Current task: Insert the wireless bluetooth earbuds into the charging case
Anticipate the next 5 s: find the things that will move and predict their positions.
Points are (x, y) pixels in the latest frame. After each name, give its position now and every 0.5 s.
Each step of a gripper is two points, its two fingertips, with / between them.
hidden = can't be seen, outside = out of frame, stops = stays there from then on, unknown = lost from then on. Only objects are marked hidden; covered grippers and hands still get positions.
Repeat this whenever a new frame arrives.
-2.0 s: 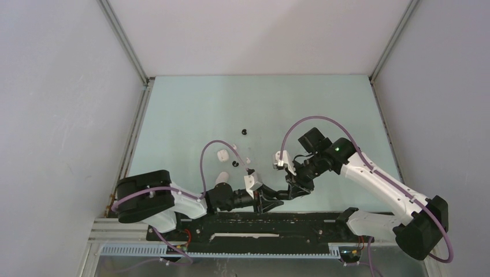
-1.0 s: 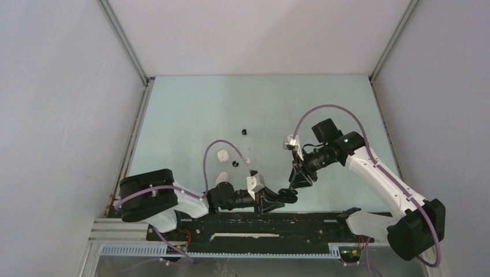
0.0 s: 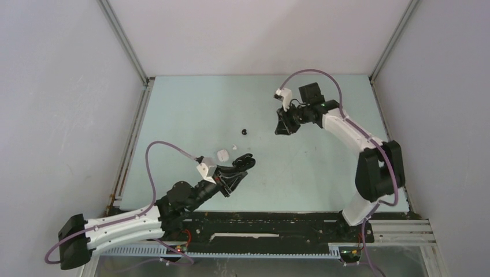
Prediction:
black charging case: (244, 161) (234, 164) (228, 161) (200, 152) (202, 148) (202, 148) (202, 148) (209, 149) (218, 152) (227, 154) (256, 177)
robot's left gripper: (244, 169)/(247, 171) (234, 171)/(237, 173) (227, 168)/(230, 170) (202, 159)/(205, 159) (205, 155)/(208, 155) (205, 155)/(208, 154) (205, 155)/(208, 154) (206, 155)/(209, 155) (206, 155)/(209, 155) (228, 162)/(230, 163) (255, 184)/(257, 187)
robot's right gripper: (275, 133)/(277, 131) (252, 130)/(253, 128) (249, 149)/(250, 148) (243, 163)/(243, 160) (235, 168)/(236, 165) (234, 169)/(235, 166) (235, 167)/(235, 164) (234, 164)/(235, 161) (239, 157)/(239, 157) (252, 158)/(252, 158) (267, 178)/(267, 177)

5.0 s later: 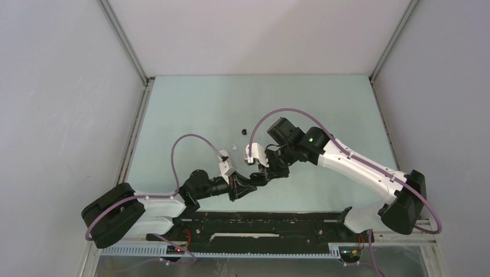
robot's right gripper: (266, 178)/(266, 178) (265, 182)/(265, 182) (265, 181)/(265, 181) (267, 177)/(267, 176) (266, 180)/(266, 179) (266, 179)/(265, 179) (263, 176)/(263, 176) (263, 176)/(263, 176) (260, 177)/(260, 176) (265, 178)/(265, 172) (264, 175)/(264, 167)

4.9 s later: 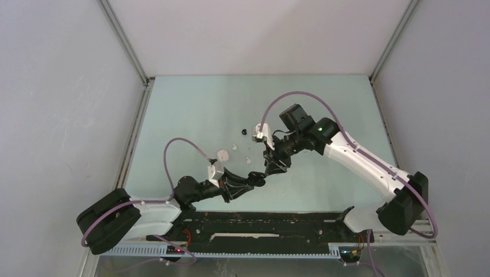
black charging case: (256, 179) (256, 179) (257, 180) (258, 182) (263, 174) (265, 171) (266, 171) (262, 174) (252, 172) (244, 166) (240, 162)
robot's left gripper: (253, 183)/(254, 185) (253, 183)/(254, 186) (253, 184)/(254, 186) (255, 181)/(257, 186) (257, 177)/(260, 183) (262, 171)/(264, 173) (264, 172)/(265, 173) (264, 174)/(264, 175) (252, 181)/(253, 185) (236, 164)/(238, 168) (240, 165)/(242, 168)
robot's right gripper: (265, 174)/(265, 166) (262, 178)/(261, 171) (261, 178)/(260, 175) (257, 179)/(257, 179) (265, 164)/(265, 164) (267, 163)/(267, 162) (267, 163)/(267, 163) (270, 164)/(270, 156) (276, 139)/(279, 131) (257, 128)/(259, 126) (242, 122)/(245, 119)

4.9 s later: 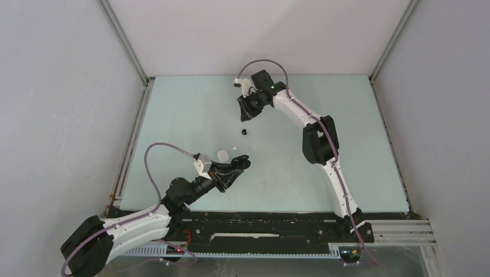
robot's right gripper: (242, 121)/(245, 118) (243, 130)/(247, 127) (245, 132)/(249, 129) (250, 135)/(251, 135) (266, 140)/(267, 139) (255, 132)/(255, 131) (251, 127)/(251, 126) (247, 124)/(247, 122) (246, 126)/(246, 125) (246, 127)/(246, 125) (250, 130)/(249, 128)

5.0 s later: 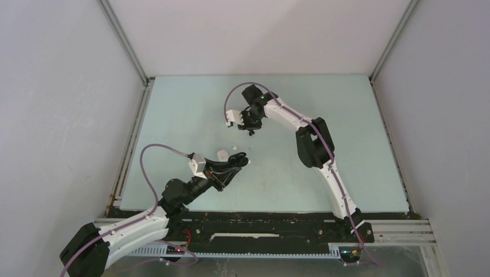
black earbud: (251, 132) (256, 137) (260, 143) (262, 144) (262, 145) (261, 146) (261, 147) (260, 148) (260, 149) stops
robot's right gripper: (250, 131)/(249, 128) (254, 136)/(254, 133) (259, 140)/(258, 137) (262, 144)/(262, 141) (263, 144)/(262, 142) (263, 145)/(263, 144) (263, 146)/(263, 145) (261, 147)/(261, 145) (258, 149)/(258, 147) (262, 151)/(262, 148) (264, 153)/(263, 151)

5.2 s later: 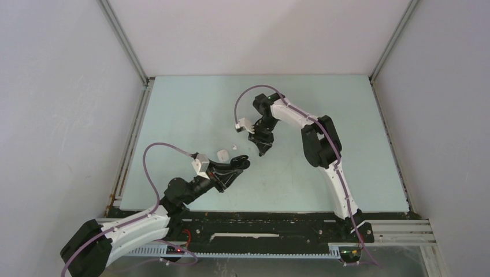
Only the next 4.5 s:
black charging case: (240, 162) (240, 161) (240, 161) (240, 161) (238, 160) (231, 155) (226, 152) stops
black earbud: (261, 154) (259, 156) (261, 158) (264, 162) (265, 165) (265, 165) (265, 165) hidden hidden hidden
robot's left gripper: (239, 166)/(242, 168) (239, 165)/(241, 168) (239, 165)/(241, 168) (239, 165)/(241, 168) (238, 164)/(240, 167) (231, 159)/(234, 161) (226, 157)/(229, 159) stops
robot's right gripper: (262, 154)/(262, 151) (260, 155)/(259, 152) (260, 157)/(259, 155) (272, 164)/(272, 163) (278, 166)/(278, 164) (271, 139)/(281, 124) (273, 179)/(272, 170) (270, 176)/(268, 169) (265, 168)/(264, 163) (266, 169)/(265, 164)

